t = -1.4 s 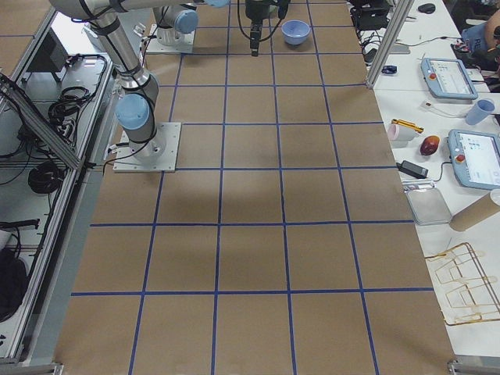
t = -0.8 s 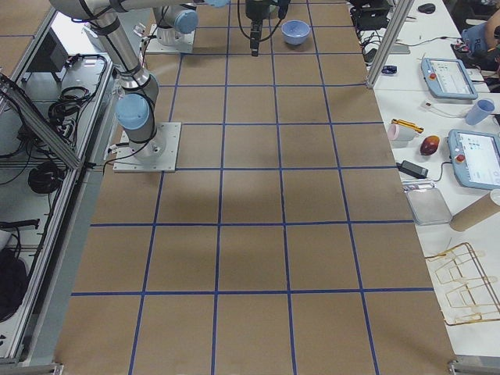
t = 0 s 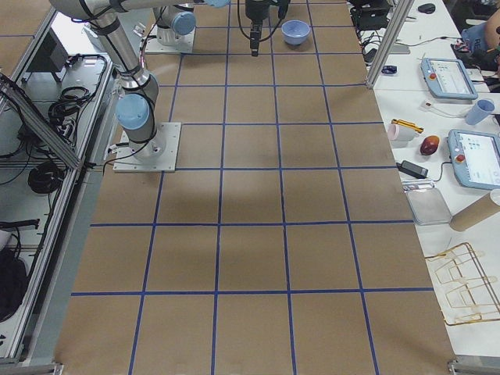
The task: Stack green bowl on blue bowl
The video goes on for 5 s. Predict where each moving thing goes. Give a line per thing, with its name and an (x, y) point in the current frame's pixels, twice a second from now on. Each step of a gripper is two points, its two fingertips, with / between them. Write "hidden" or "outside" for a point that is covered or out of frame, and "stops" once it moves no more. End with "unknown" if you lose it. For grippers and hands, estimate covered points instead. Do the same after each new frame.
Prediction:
green bowl: hidden hidden (298, 4) (298, 8) (298, 13) (298, 18) (298, 20) (297, 22) stops
right gripper: outside outside (295, 2)/(295, 0) (295, 6)/(295, 4) (295, 11)/(295, 8) (295, 16)/(295, 13) (295, 18)/(295, 14) (296, 16)/(295, 11) (297, 13)/(296, 6) outside outside

